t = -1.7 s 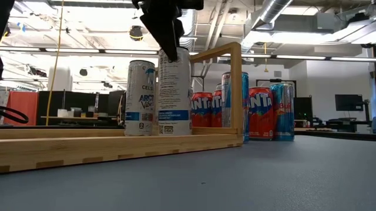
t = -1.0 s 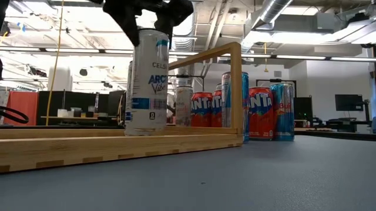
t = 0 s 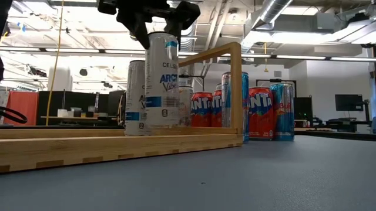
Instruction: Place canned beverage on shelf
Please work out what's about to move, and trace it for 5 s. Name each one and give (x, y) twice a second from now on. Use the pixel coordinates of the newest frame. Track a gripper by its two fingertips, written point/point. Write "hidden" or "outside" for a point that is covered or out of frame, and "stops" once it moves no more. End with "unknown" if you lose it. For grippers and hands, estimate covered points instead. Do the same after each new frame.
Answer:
white Celsius Arctic Vibe can: (162, 80) (161, 86) (160, 92) (160, 95) stops
robot's left gripper: (176, 42)/(152, 39) (178, 44)/(155, 41) (174, 55)/(151, 53) (174, 56)/(151, 54) (174, 56)/(149, 53) (175, 58)/(150, 53) (173, 58)/(150, 53) (175, 48)/(152, 42) (168, 3)/outside outside outside
robot's right gripper: outside outside outside outside outside outside outside outside outside outside (177, 26)/(177, 26)

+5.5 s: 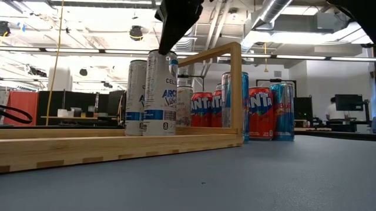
robot's right gripper: (162, 52)/(162, 52) (155, 51)/(155, 51) (152, 32)/(152, 32) (171, 45)/(171, 45) (172, 64)/(172, 64) (167, 65)/(167, 65) (176, 55)/(176, 55) (210, 10)/(210, 10) (239, 36)/(240, 37) (227, 60)/(225, 62) (217, 67)/(214, 69)

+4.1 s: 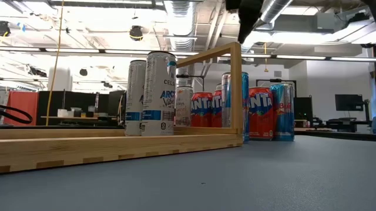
white Celsius Arctic Vibe can: (223, 107) (223, 107) (223, 107) (223, 107) (223, 107) (223, 106) (219, 69) (210, 53) (201, 37) (192, 21) (188, 52)
robot's right gripper: (239, 40)/(240, 43) (225, 64)/(223, 66) (217, 70)/(215, 72) (221, 91)/(218, 91) (224, 92)/(222, 92) (222, 90)/(223, 90) (217, 54)/(219, 55) outside outside outside (190, 24)/(194, 32)

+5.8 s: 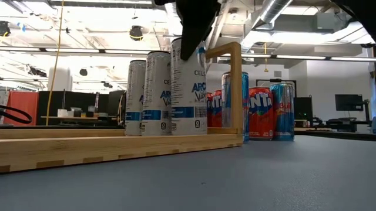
robot's right gripper: (187, 56)/(189, 59) (184, 55)/(186, 59) (182, 54)/(184, 58) (179, 53)/(182, 58) (184, 62)/(186, 66) (184, 61)/(186, 67) (185, 57)/(187, 63) (184, 60)/(188, 65) (184, 60)/(188, 66) stops

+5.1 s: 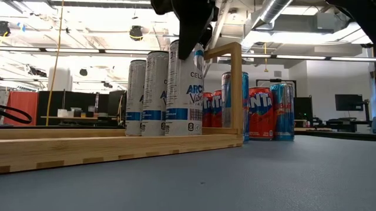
robot's right gripper: (185, 58)/(190, 66) (188, 37)/(193, 47) (204, 14)/(207, 23) (223, 33)/(232, 34) (231, 62)/(241, 61) (234, 83)/(244, 82) (237, 93)/(245, 92) (238, 93)/(241, 92) (237, 85)/(235, 84) (232, 56)/(231, 55) (242, 42)/(242, 43)

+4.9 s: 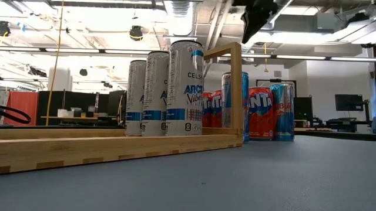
robot's right gripper: (243, 42)/(242, 42) (234, 45)/(235, 46) (205, 52)/(212, 55) (198, 102)/(205, 105) (202, 119)/(209, 120) (208, 116)/(208, 117) (213, 103)/(213, 103) (202, 111)/(210, 113) (210, 129)/(217, 130) (209, 116)/(213, 118) (205, 48)/(209, 53)

